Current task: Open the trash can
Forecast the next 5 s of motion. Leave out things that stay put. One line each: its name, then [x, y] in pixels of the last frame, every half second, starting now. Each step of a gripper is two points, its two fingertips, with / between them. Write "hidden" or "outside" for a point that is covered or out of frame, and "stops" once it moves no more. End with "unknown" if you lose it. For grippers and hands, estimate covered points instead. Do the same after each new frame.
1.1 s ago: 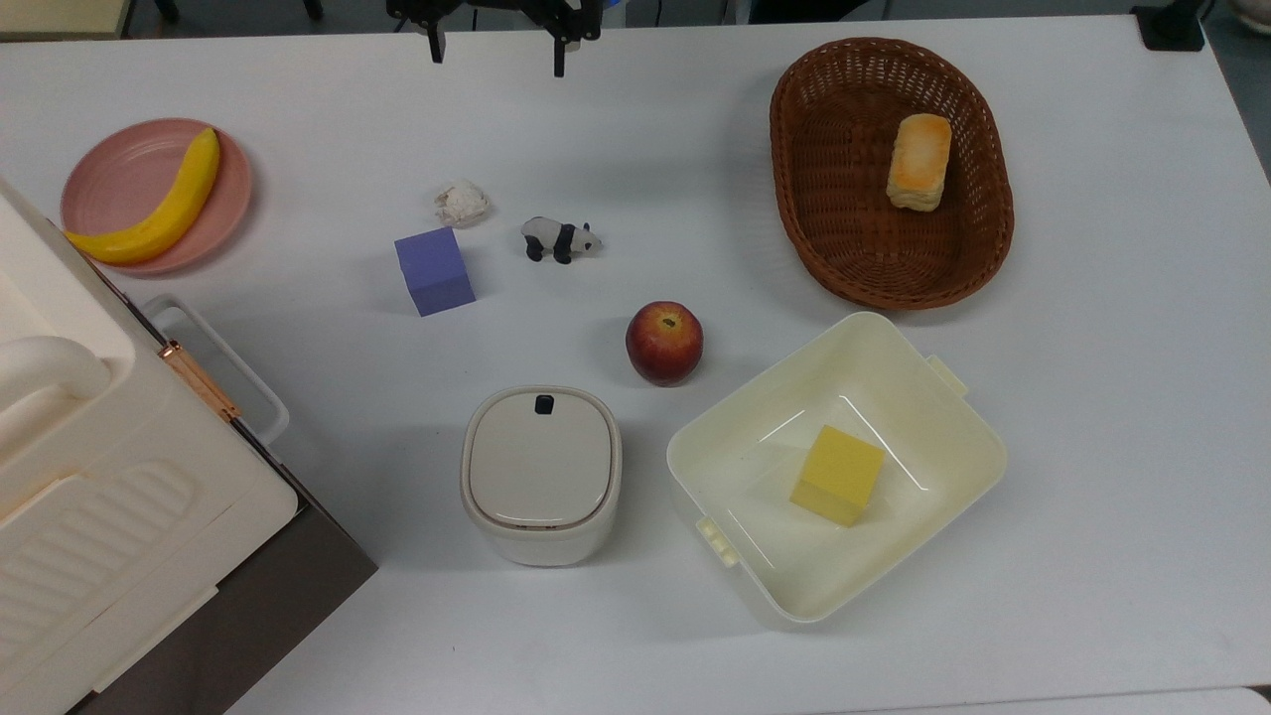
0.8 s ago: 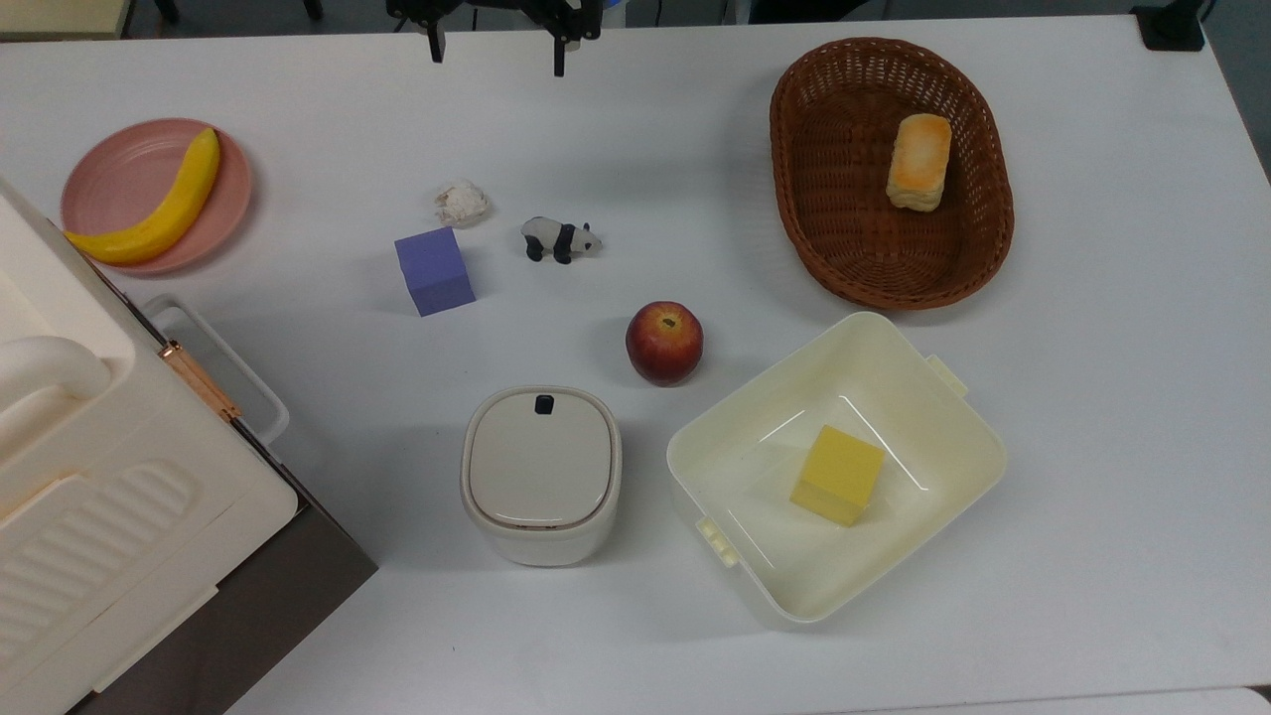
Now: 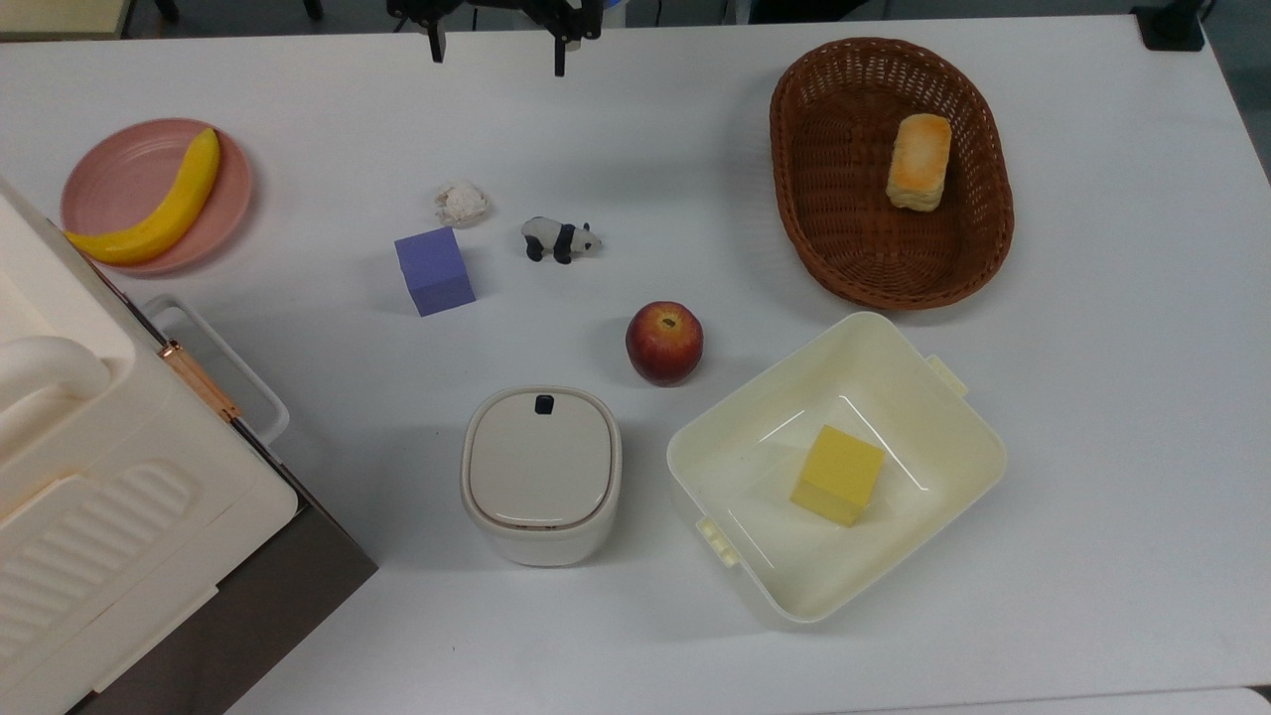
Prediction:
gripper: [446, 58]/[556, 71] [447, 59]/[556, 71] [448, 59]/[557, 71] [493, 81]/[528, 84] [513, 123]/[514, 123] [520, 292]/[521, 292] [522, 381]/[523, 381] [528, 388]/[529, 388] [532, 394]/[533, 394] [533, 404]/[534, 404] [536, 408]/[537, 408]

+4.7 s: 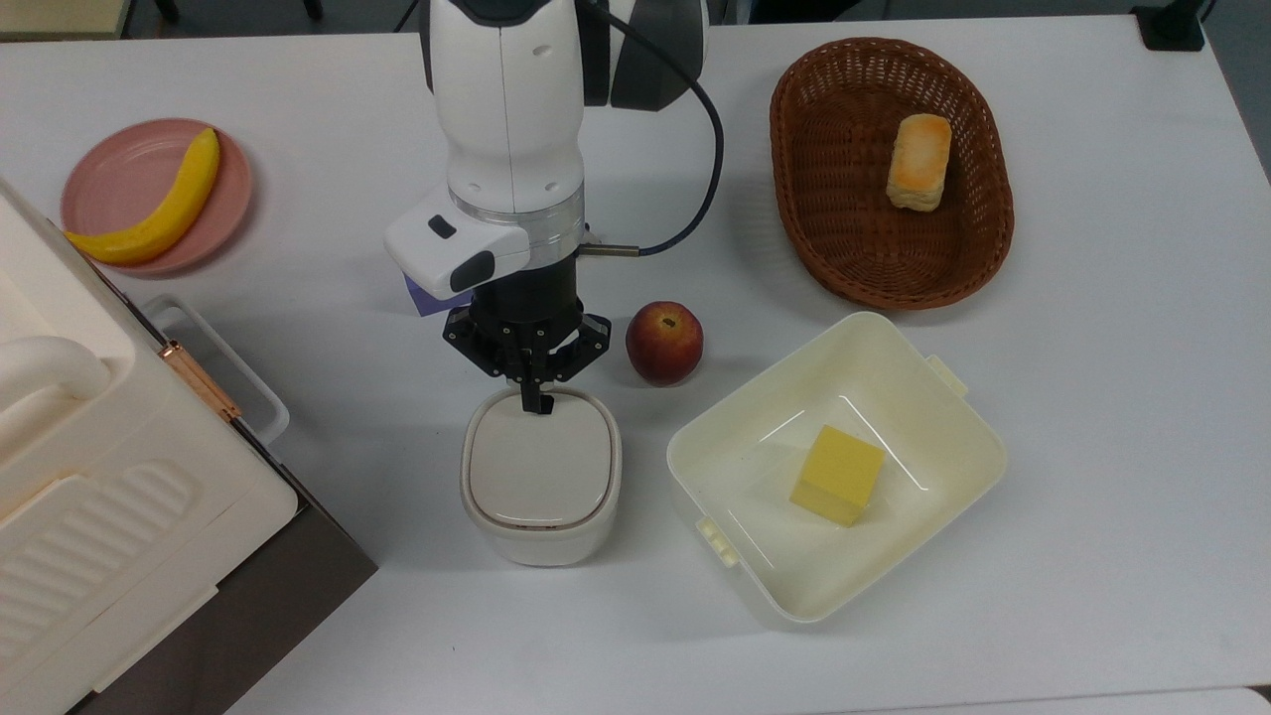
gripper: [534, 406]/[535, 406] [538, 408]/[539, 408] [538, 417]/[539, 417] [535, 420]/[536, 421] [537, 421]/[538, 421] [535, 422]/[536, 422] [523, 406]/[527, 407] [484, 243]/[544, 248] [470, 101]/[582, 112] [421, 31]/[532, 48] [426, 31]/[537, 48]

